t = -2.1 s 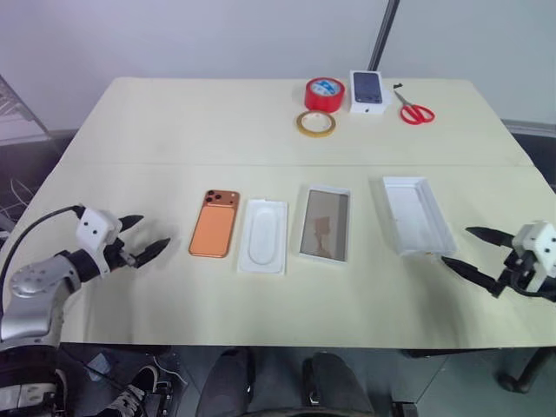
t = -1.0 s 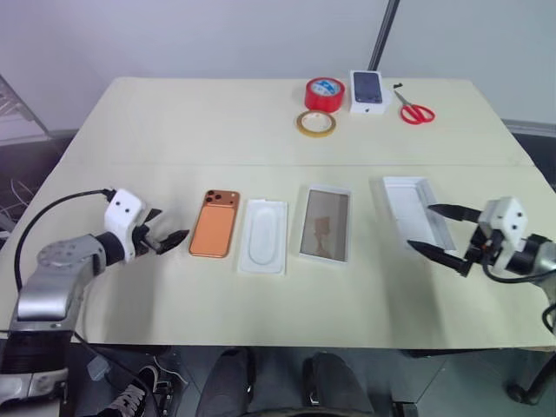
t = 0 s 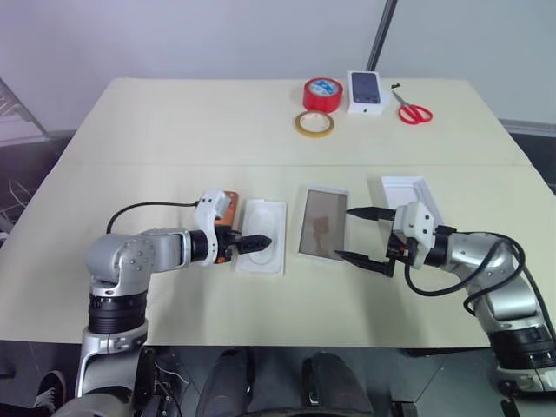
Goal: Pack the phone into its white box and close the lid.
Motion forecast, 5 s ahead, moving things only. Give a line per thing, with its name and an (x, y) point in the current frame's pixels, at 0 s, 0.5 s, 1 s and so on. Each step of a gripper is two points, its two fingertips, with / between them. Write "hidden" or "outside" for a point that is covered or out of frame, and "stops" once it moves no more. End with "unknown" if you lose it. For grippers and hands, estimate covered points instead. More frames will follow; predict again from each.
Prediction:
white moulded insert tray: (261, 236) (272, 238) (270, 232) (266, 219) (276, 216) (285, 222) (290, 228) (295, 234) stops
white box base with brown interior: (323, 224) (331, 226) (329, 225) (326, 223) (312, 227) (300, 231) (290, 234) (295, 237) stops
left gripper: (272, 241)/(260, 246) (261, 238)/(255, 242) (258, 231)/(255, 234) (255, 218)/(252, 221) (272, 215)/(270, 217) (292, 219)/(288, 222) (298, 212)/(295, 217) (265, 200)/(252, 200) (218, 215)/(192, 204) (202, 216)/(180, 210) (201, 214)/(191, 219)
right gripper: (345, 211)/(334, 251) (347, 209)/(334, 250) (335, 226)/(326, 256) (311, 253)/(308, 258) (319, 248)/(314, 258) (331, 240)/(324, 257) (335, 222)/(327, 238) (303, 210)/(302, 212) (282, 240)/(281, 241) (275, 236)/(274, 238) (238, 206)/(237, 208)

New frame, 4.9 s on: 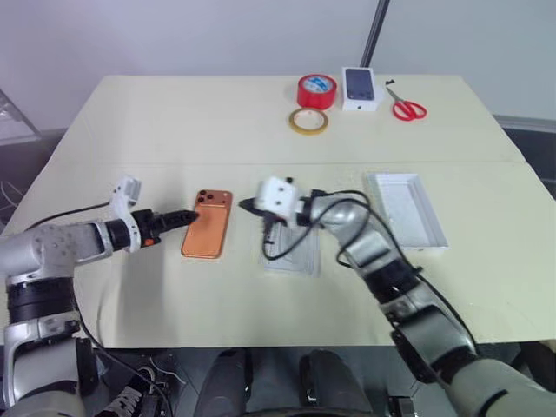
orange phone: (207, 223) (213, 223) (211, 219) (210, 220) (214, 221) (216, 221) (224, 215) (226, 211) (247, 176) (272, 204) (283, 217)
white moulded insert tray: (294, 233) (299, 233) (299, 233) (298, 233) (299, 233) (301, 233) (301, 233) (301, 232) (278, 215) (280, 216) (283, 218)
white box base with brown interior: (294, 235) (299, 235) (299, 235) (298, 235) (299, 235) (301, 236) (301, 235) (301, 235) (278, 217) (280, 218) (283, 220)
left gripper: (199, 214)/(189, 218) (208, 215)/(195, 223) (228, 217)/(211, 228) (226, 218)/(210, 229) (219, 225)/(212, 229) (219, 225)/(214, 229) (227, 221)/(221, 226) (229, 215)/(223, 221) (249, 181)/(244, 187) (269, 197)/(257, 208) (271, 205)/(258, 216)
right gripper: (239, 202)/(238, 204) (235, 222)/(235, 225) (233, 222)/(233, 224) (233, 223)/(233, 225) (234, 223)/(234, 226) (253, 236)/(253, 246) (295, 263)/(295, 293) (297, 268)/(296, 273) (272, 247)/(270, 251) (312, 238)/(306, 259) (318, 229)/(313, 250)

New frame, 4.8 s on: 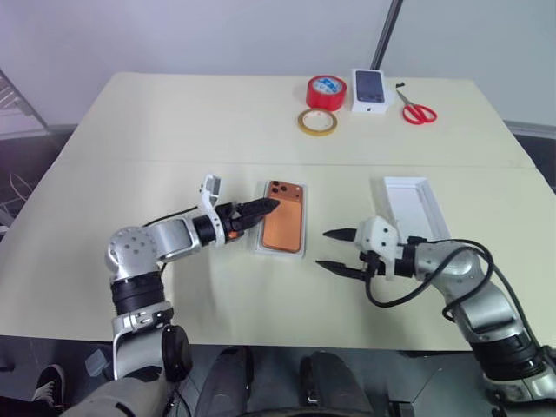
orange phone: (283, 216) (283, 218) (301, 223) (336, 235) (348, 242) (346, 242) (344, 241) (341, 240) stops
white moulded insert tray: (282, 218) (283, 219) (301, 224) (336, 236) (348, 243) (347, 243) (345, 242) (342, 241) stops
white box base with brown interior: (282, 220) (283, 220) (301, 225) (336, 238) (348, 244) (347, 244) (345, 243) (342, 242) stops
white box lid with orange phone picture: (419, 215) (421, 217) (426, 219) (431, 222) (428, 220) (426, 218) (422, 216) (420, 215) (415, 209) (364, 183) (318, 204)
left gripper: (281, 202)/(263, 216) (257, 209)/(250, 215) (274, 224)/(270, 227) (312, 237)/(308, 240) (317, 232)/(313, 235) (284, 214)/(290, 235) (256, 213)/(264, 251) (248, 217)/(254, 259) (246, 213)/(255, 254) (248, 207)/(260, 243) (252, 202)/(268, 236)
right gripper: (322, 234)/(315, 262) (312, 223)/(310, 232) (326, 222)/(326, 224) (359, 239)/(359, 241) (378, 237)/(375, 245) (392, 223)/(378, 228) (385, 225)/(374, 224) (382, 230)/(377, 227) (391, 223)/(386, 220) (355, 199)/(351, 195) (318, 221)/(313, 217)

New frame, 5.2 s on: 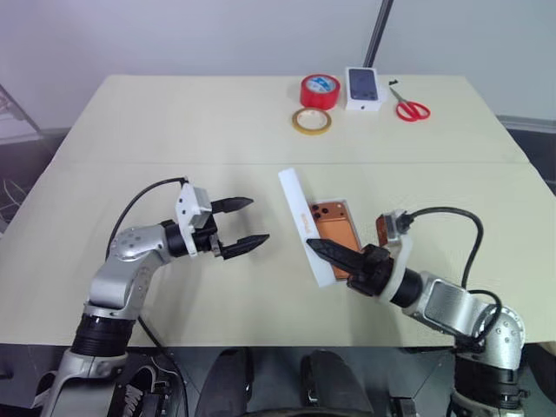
orange phone: (337, 240) (338, 241) (340, 241) (341, 241) (344, 241) (346, 241) (351, 242) hidden hidden hidden hidden
white box base with brown interior: (338, 242) (339, 242) (341, 243) (342, 242) (344, 242) (346, 242) (351, 244) (352, 246) hidden hidden hidden
white box lid with orange phone picture: (309, 228) (298, 220) (310, 235) (319, 235) (317, 235) (320, 235) (349, 235) (352, 242) (347, 246) (349, 246) (344, 248)
left gripper: (254, 201)/(270, 235) (272, 216)/(275, 224) (299, 223)/(300, 226) (335, 225)/(335, 227) (296, 213)/(296, 216) (294, 226)/(294, 228) (319, 230)/(319, 233) (321, 238)/(321, 241) (316, 242)/(316, 244) (334, 189)/(334, 190) (341, 219)/(341, 222)
right gripper: (310, 244)/(306, 241) (299, 233)/(294, 228) (331, 230)/(327, 224) (377, 207)/(372, 200) (361, 211)/(358, 207) (352, 216)/(350, 214) (372, 221)/(370, 218) (376, 232)/(374, 229) (375, 246)/(374, 243) (374, 225)/(372, 223) (347, 264)/(346, 267)

